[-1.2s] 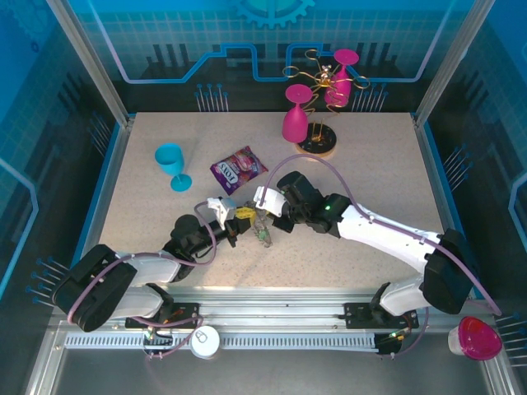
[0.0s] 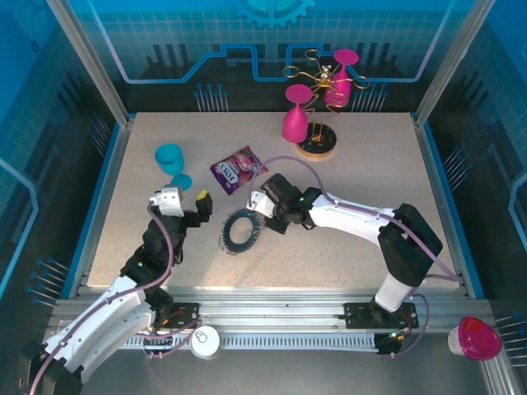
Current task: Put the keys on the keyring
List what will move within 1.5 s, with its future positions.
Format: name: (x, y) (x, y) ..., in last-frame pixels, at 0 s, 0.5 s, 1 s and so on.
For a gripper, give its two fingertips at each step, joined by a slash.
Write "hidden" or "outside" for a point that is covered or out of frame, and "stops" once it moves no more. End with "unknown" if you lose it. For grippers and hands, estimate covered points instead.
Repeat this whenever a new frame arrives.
round metal keyring disc: (241, 231) (265, 230) stops
robot's left gripper: (170, 191)/(202, 190) (156, 199)/(187, 194) (164, 198)/(193, 195) (170, 185)/(198, 184)
robot's right gripper: (269, 217)/(270, 217) (306, 227)/(311, 213) (341, 199)/(355, 195) (341, 186)/(359, 182)

